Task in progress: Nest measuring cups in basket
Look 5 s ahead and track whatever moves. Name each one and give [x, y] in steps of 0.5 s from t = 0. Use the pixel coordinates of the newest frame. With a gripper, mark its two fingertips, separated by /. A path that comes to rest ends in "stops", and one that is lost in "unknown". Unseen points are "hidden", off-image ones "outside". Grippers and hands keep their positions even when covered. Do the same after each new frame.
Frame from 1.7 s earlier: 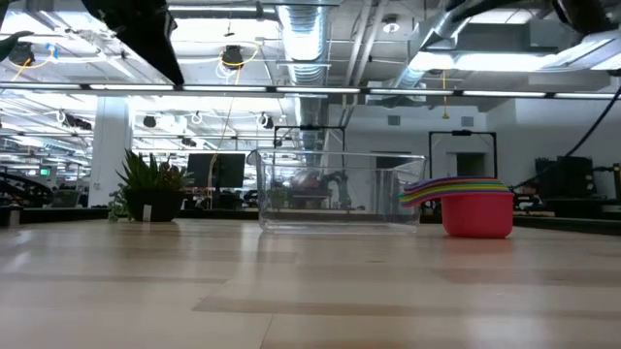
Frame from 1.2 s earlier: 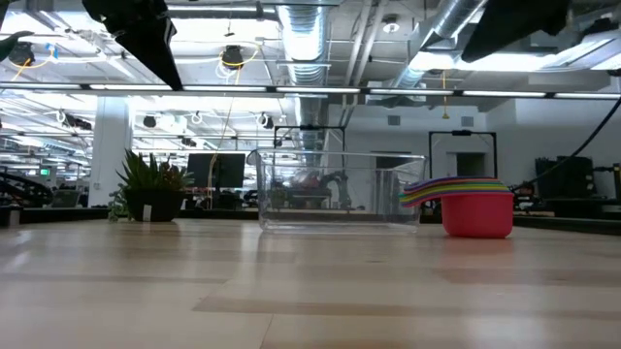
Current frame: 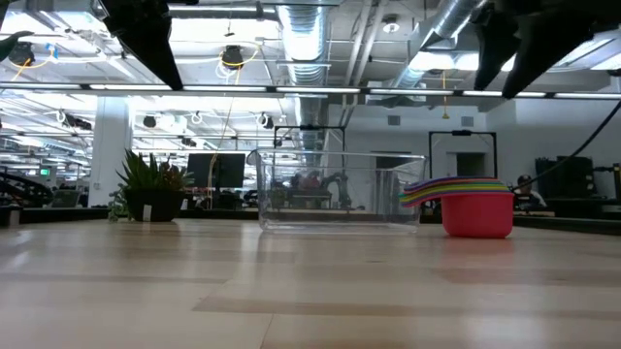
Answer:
stack of colorful measuring cups: [468, 205] [468, 205] [468, 205] [468, 205] [468, 205] [464, 205] [459, 205] [456, 205] [455, 205] [462, 201] [479, 194]
robot's right gripper: [506, 96]/[478, 87] [513, 144]/[477, 126] [501, 171]/[472, 151] [500, 190]/[471, 169] [489, 190]/[460, 169] [499, 210]/[464, 188] [479, 226]/[453, 197] [470, 218]/[458, 198] [469, 213]/[462, 203] [467, 206]/[460, 196] [486, 204]/[478, 194]

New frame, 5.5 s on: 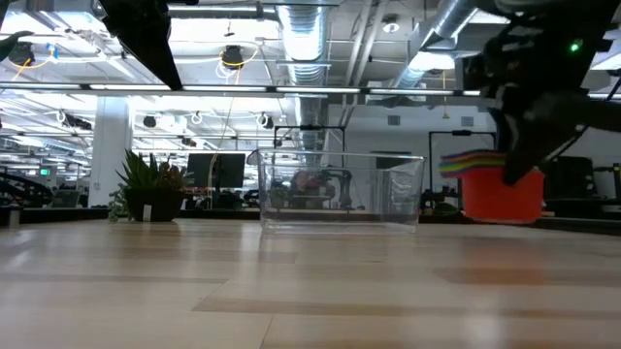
stack of colorful measuring cups: [497, 186] [483, 124] [435, 130] [379, 154] [335, 175] [341, 190] [343, 200] stops
robot's left gripper: [179, 90]/[179, 90] [179, 90]/[179, 90] [179, 90]/[179, 90] [178, 90]/[178, 90] [178, 90]/[178, 90] [177, 91]/[177, 91] [176, 91]/[176, 91] [100, 92]/[100, 92] outside outside outside
robot's right gripper: [507, 179]/[499, 172] [500, 127]/[494, 125] [409, 76]/[406, 77] [349, 121]/[351, 120] [337, 167]/[340, 165] [335, 172]/[343, 169] [325, 138]/[335, 137] [332, 57]/[347, 73] outside outside outside

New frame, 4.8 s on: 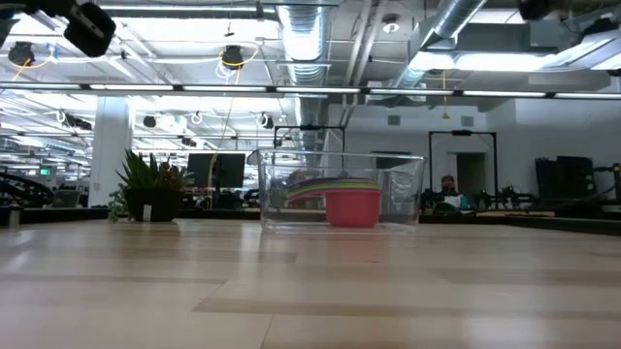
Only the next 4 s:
robot's left gripper: outside outside [155, 23]/[155, 23] [155, 49]/[155, 49] [159, 86]/[159, 86] [163, 91]/[163, 91] stops
robot's right gripper: outside outside [558, 2]/[519, 41] [576, 36]/[529, 68] [557, 47]/[517, 77] stops

